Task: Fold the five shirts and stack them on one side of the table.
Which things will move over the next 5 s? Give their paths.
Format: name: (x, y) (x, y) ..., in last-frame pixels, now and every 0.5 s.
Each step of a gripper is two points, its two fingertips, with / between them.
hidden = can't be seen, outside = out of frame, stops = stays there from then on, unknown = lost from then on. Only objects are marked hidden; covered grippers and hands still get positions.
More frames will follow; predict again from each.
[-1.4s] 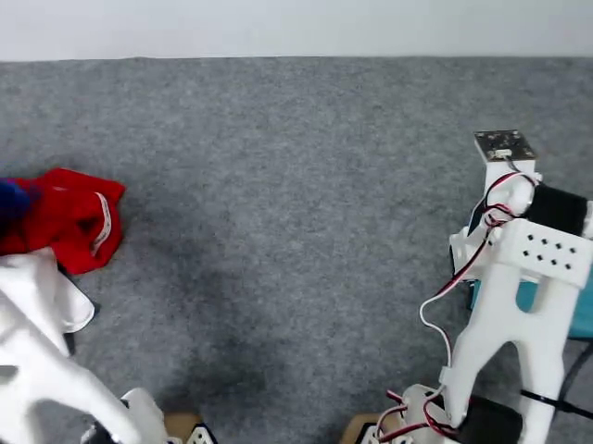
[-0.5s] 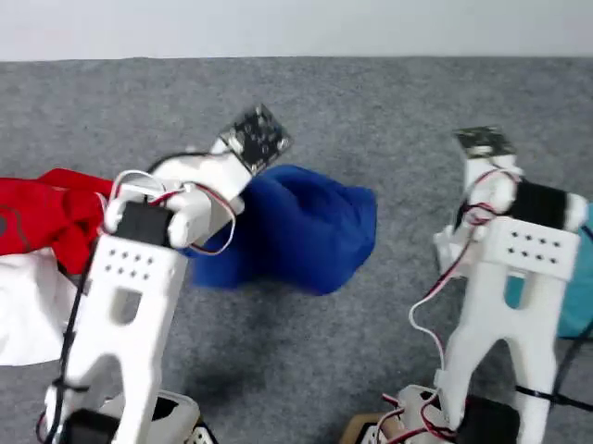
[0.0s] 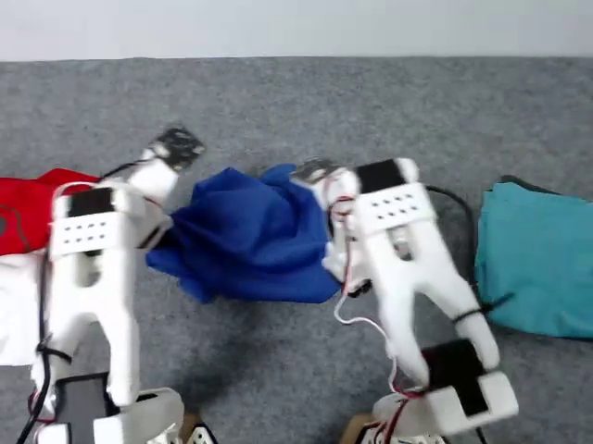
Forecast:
blue shirt: (248, 236) (251, 234) (253, 233) (255, 231) (254, 225) (253, 218) (252, 215) (252, 217) (255, 221) (270, 234) (282, 241)
left gripper: (171, 238)/(153, 222) (137, 245)/(119, 230) (102, 253)/(85, 238) (67, 261)/(51, 246) (72, 259)/(56, 243) (78, 257)/(62, 240) (82, 256)/(66, 239) (84, 256)/(67, 240) (88, 257)/(71, 240) (101, 256)/(84, 239) (110, 255)/(92, 238)
right gripper: (352, 292)/(358, 274) (339, 262)/(347, 244) (326, 232)/(335, 213) (313, 202)/(324, 183) (298, 199)/(307, 185) (283, 196)/(290, 187) (279, 196)/(286, 189) (294, 200)/(300, 194) (310, 208)/(317, 202) (332, 231)/(339, 225) (349, 231)/(357, 220)

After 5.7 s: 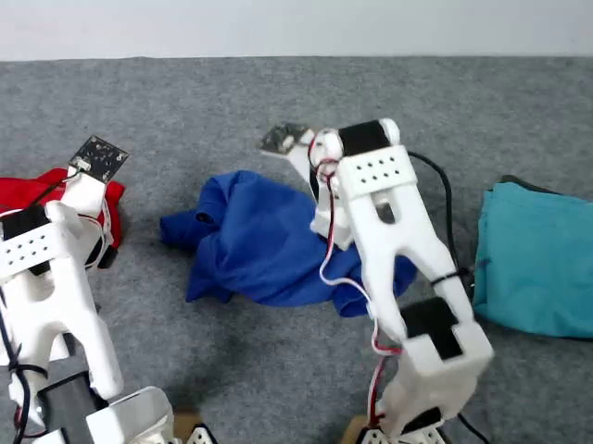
blue shirt: (285, 245) (285, 245) (285, 247) (285, 247) (284, 244) (274, 239) (260, 236) (255, 230) (248, 217) (222, 171) (88, 157)
left gripper: (112, 257)/(95, 239) (112, 257)/(95, 239) (132, 264)/(115, 242) (185, 285)/(167, 258) (215, 271)/(199, 252) (190, 219)/(184, 213) (165, 210)/(158, 205) (160, 204)/(153, 199) (154, 191)/(147, 186) (113, 100)/(105, 92) (37, 63)/(20, 59)
right gripper: (332, 241)/(343, 222) (320, 276)/(329, 261) (335, 243)/(345, 228) (357, 216)/(367, 198) (366, 233)/(377, 213) (348, 275)/(360, 254) (297, 311)/(310, 293) (292, 293)/(302, 279) (306, 244)/(312, 238) (363, 190)/(371, 182) (400, 190)/(412, 178)

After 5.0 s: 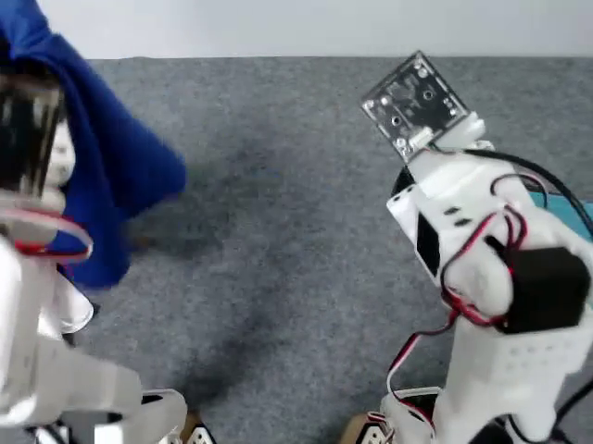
blue shirt: (88, 157) (217, 211) (243, 244) (244, 250) (244, 250) (240, 248) (233, 244) stops
left gripper: (37, 63)/(20, 59) (144, 130)/(133, 123) (134, 163)/(114, 146) (150, 205)/(127, 184) (197, 275)/(175, 251) (191, 264)/(175, 246) (154, 204)/(144, 196) (166, 196)/(145, 180) (202, 266)/(179, 244) (216, 335)/(195, 311) (214, 324)/(202, 313)
right gripper: (400, 190)/(412, 178) (397, 210)/(408, 198) (394, 247)/(405, 233) (389, 265)/(400, 249) (386, 272)/(398, 256) (385, 275)/(397, 258) (384, 276)/(396, 260) (384, 277)/(396, 261) (388, 278)/(400, 261) (400, 279)/(412, 261) (400, 280)/(412, 261)

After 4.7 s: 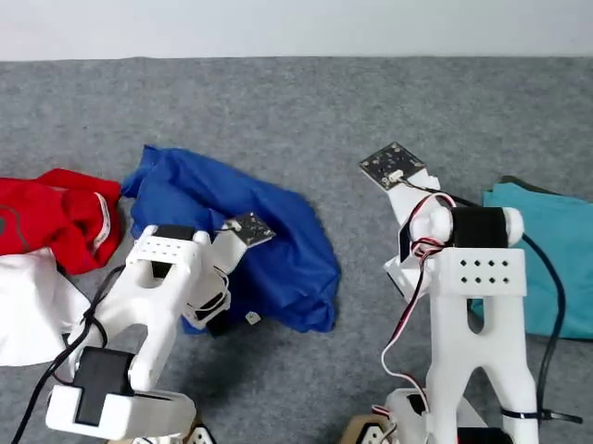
blue shirt: (232, 243) (232, 242) (236, 231) (204, 217) (158, 217) (153, 216) (152, 215) (150, 214) (150, 206) (180, 174) (278, 160)
left gripper: (219, 331)/(200, 313) (211, 320)/(203, 313) (191, 242)/(183, 236) (78, 195)/(71, 190) (17, 198)/(10, 192) (8, 197)/(3, 191) (9, 198)/(3, 192) (9, 196)/(3, 190) (16, 180)/(10, 174) (64, 139)/(56, 132) (111, 95)/(102, 88)
right gripper: (400, 279)/(412, 261) (400, 280)/(412, 262) (400, 280)/(412, 262) (354, 292)/(366, 274) (269, 305)/(280, 287) (196, 309)/(209, 290) (189, 308)/(199, 295) (187, 303)/(194, 294) (217, 263)/(224, 256) (302, 166)/(310, 158) (440, 102)/(451, 93)

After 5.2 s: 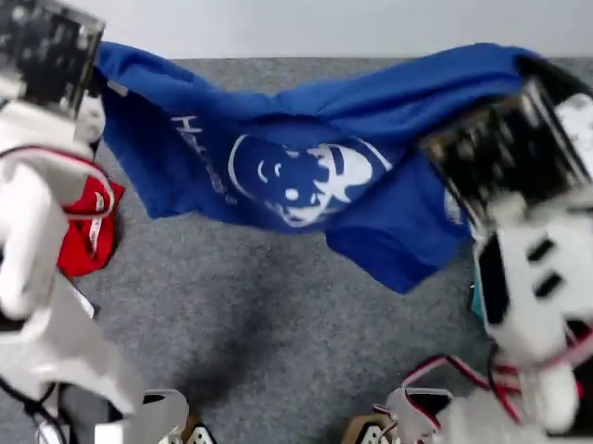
blue shirt: (310, 157) (306, 213) (296, 248) (295, 218) (296, 198) (301, 217) (306, 236) (301, 241) (294, 242) stops
left gripper: (95, 79)/(84, 71) (39, 76)/(26, 74) (169, 146)/(161, 141) (182, 115)/(175, 110) (191, 98)/(185, 93) (183, 132)/(177, 126) (174, 166)/(170, 160) (169, 203)/(165, 195) (159, 225)/(156, 201) (136, 211)/(132, 186) (143, 202)/(137, 180)
right gripper: (521, 70)/(534, 61) (549, 148)/(563, 131) (402, 166)/(410, 159) (397, 132)/(404, 125) (394, 114)/(401, 108) (399, 167)/(405, 160) (404, 220)/(410, 213) (397, 244)/(402, 237) (391, 266)/(398, 253) (388, 249)/(397, 232) (390, 225)/(399, 209)

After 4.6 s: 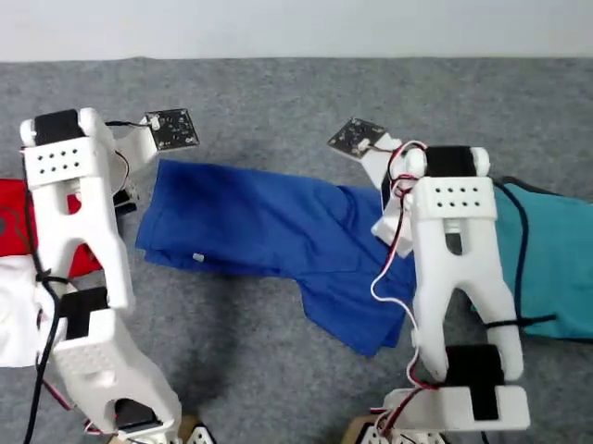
blue shirt: (290, 242) (291, 242) (292, 241) (292, 241) (293, 242) (294, 242) (294, 242) (294, 242) (294, 242) (291, 237) (282, 225)
left gripper: (132, 208)/(128, 183) (146, 200)/(139, 180) (160, 192)/(150, 176) (142, 188)/(128, 171) (152, 213)/(140, 194) (182, 231)/(172, 211) (215, 244)/(207, 226) (296, 285)/(292, 263) (350, 335)/(352, 309) (356, 309)/(356, 300) (350, 260)/(348, 251)
right gripper: (387, 246)/(397, 228) (391, 220)/(400, 205) (394, 194)/(403, 182) (381, 195)/(391, 182) (388, 227)/(398, 211) (421, 242)/(432, 227) (458, 251)/(472, 238) (508, 270)/(524, 261) (521, 277)/(537, 268) (520, 278)/(537, 269) (516, 281)/(533, 272)

